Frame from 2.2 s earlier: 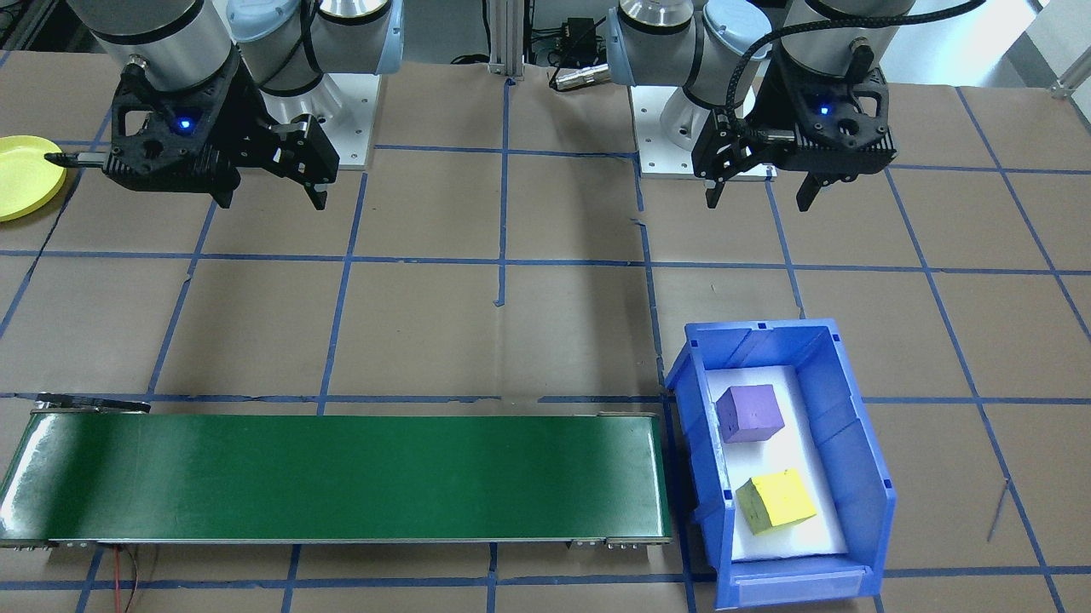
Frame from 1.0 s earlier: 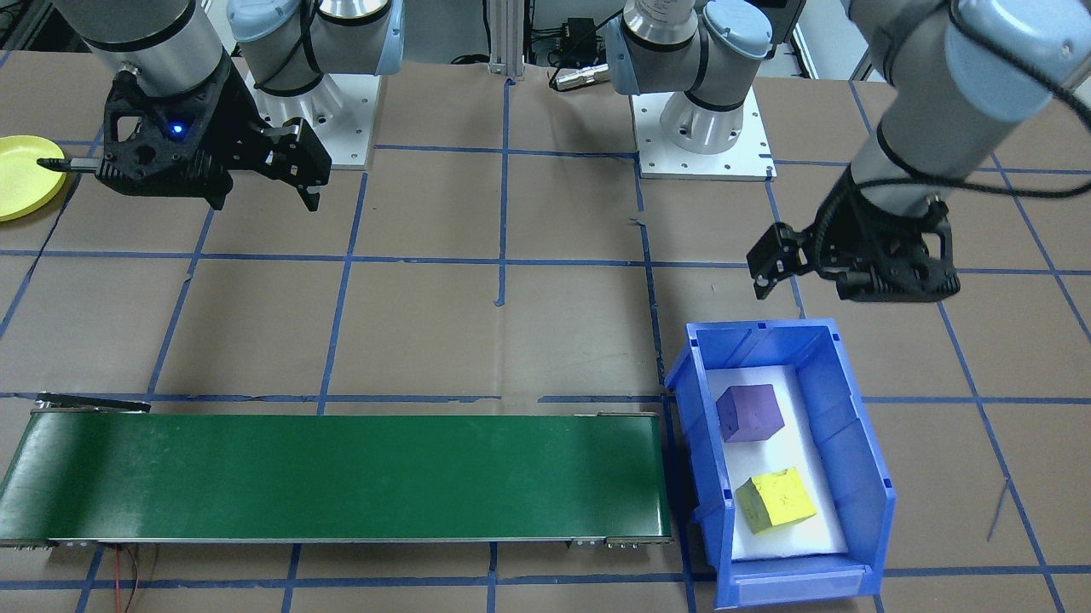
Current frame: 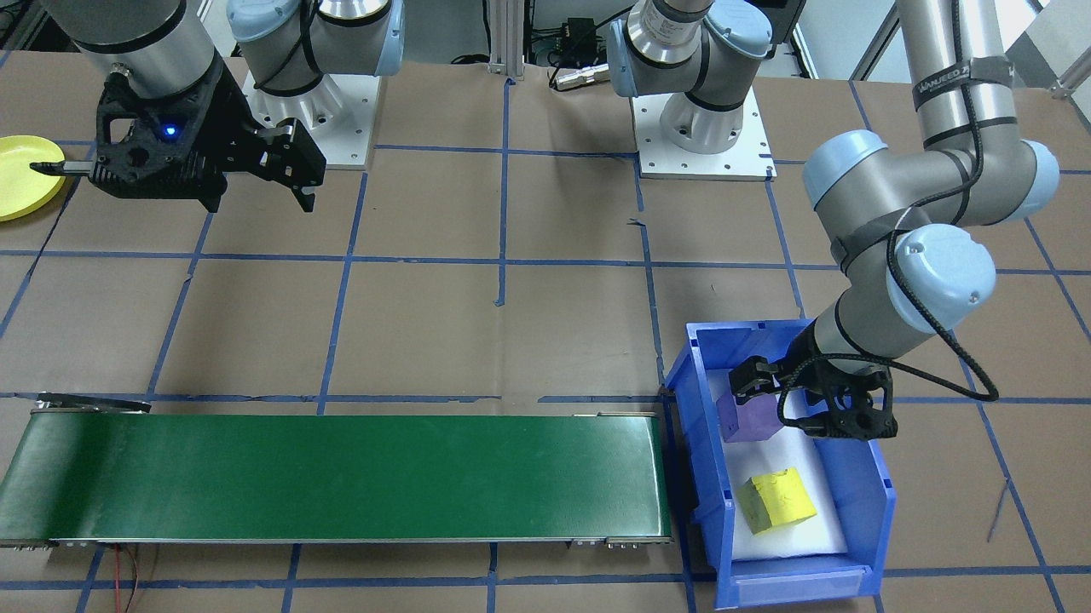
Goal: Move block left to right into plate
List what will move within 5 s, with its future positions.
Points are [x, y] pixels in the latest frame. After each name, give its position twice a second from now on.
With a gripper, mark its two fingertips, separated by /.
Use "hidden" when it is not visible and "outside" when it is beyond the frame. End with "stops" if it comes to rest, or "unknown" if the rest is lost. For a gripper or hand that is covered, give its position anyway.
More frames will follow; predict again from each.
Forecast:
purple block: [750, 412] [755, 416] [763, 420] [796, 432] [727, 454] [654, 475] [614, 488] [601, 488] [570, 487] [540, 486] [511, 485]
left gripper: [211, 211]/[309, 211] [212, 212]/[309, 212] [213, 213]/[309, 213] [213, 213]/[309, 213] [217, 213]/[312, 212] [221, 213]/[317, 211] [223, 213]/[319, 211] [226, 233]/[321, 231] [233, 287]/[328, 284] [239, 340]/[335, 337] [251, 394]/[345, 391]
right gripper: [738, 400]/[791, 409] [739, 409]/[791, 416] [742, 418]/[794, 423] [774, 424]/[832, 432] [702, 445]/[760, 453] [625, 467]/[683, 474] [582, 475]/[645, 483] [602, 478]/[669, 486] [661, 499]/[728, 500] [720, 520]/[786, 515] [762, 531]/[825, 521]

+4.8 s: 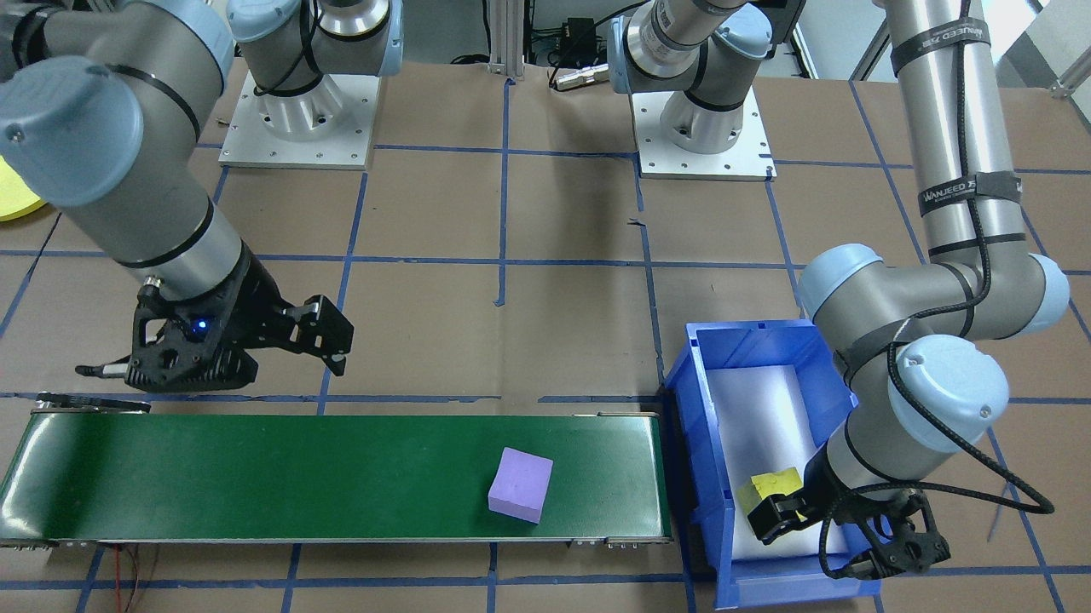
purple block: [520, 485] [494, 485] [467, 485] [440, 486] [413, 486] [385, 487] [358, 487] [331, 487] hidden hidden hidden
yellow block: [776, 501] [784, 502] [793, 504] [749, 493] [691, 478] [633, 463] [608, 466] [594, 475] [570, 476] [542, 474] [517, 473]
left gripper: [244, 376]/[339, 373] [266, 429]/[355, 428] [288, 483]/[372, 482] [302, 489]/[376, 494] [313, 484]/[377, 495] [324, 478]/[378, 495] [321, 472]/[367, 497] [312, 466]/[352, 499] outside outside outside
right gripper: [760, 535]/[825, 524] [766, 523]/[826, 515] [773, 512]/[827, 506] [726, 496]/[781, 494] [666, 479]/[722, 481] [605, 462]/[664, 468] [585, 456]/[649, 464] [577, 453]/[649, 462] [630, 375]/[710, 382] [695, 279]/[784, 284] [719, 233]/[810, 237]

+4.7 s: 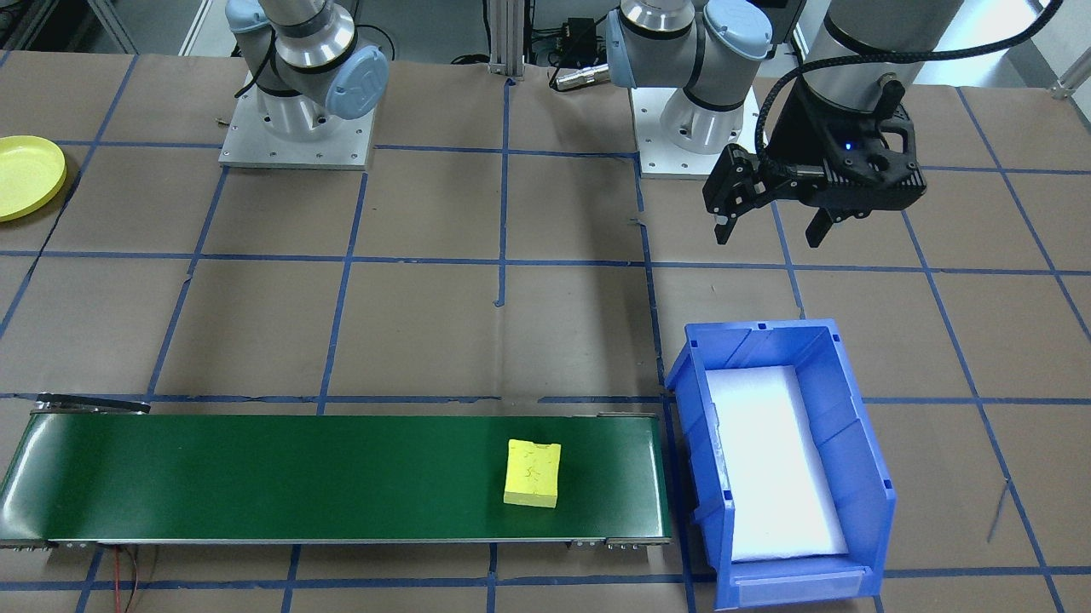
yellow block: [532, 473] [507, 473] [483, 473] [459, 473] [433, 473] [391, 473] [368, 473] [336, 473] [300, 473] [264, 472] [229, 472]
left gripper: outside outside outside outside outside [97, 407]/[181, 394] [171, 425]/[247, 424] [219, 441]/[289, 445] [226, 449]/[291, 456] [212, 451]/[272, 462] [198, 454]/[252, 469]
right gripper: [721, 242]/[813, 245] [717, 228]/[808, 232] [713, 214]/[804, 219] stops

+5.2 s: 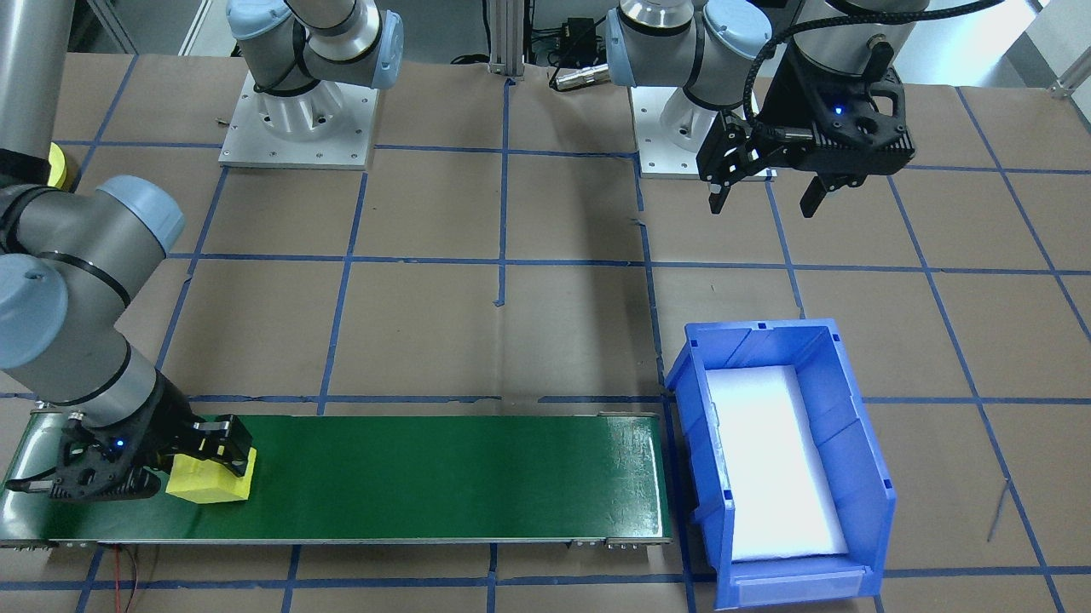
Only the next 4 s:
yellow block: [211, 472] hidden hidden hidden hidden [20, 172] [20, 172] hidden hidden
left gripper: [191, 455]/[242, 472] outside outside outside outside outside outside outside [121, 230]/[215, 211]

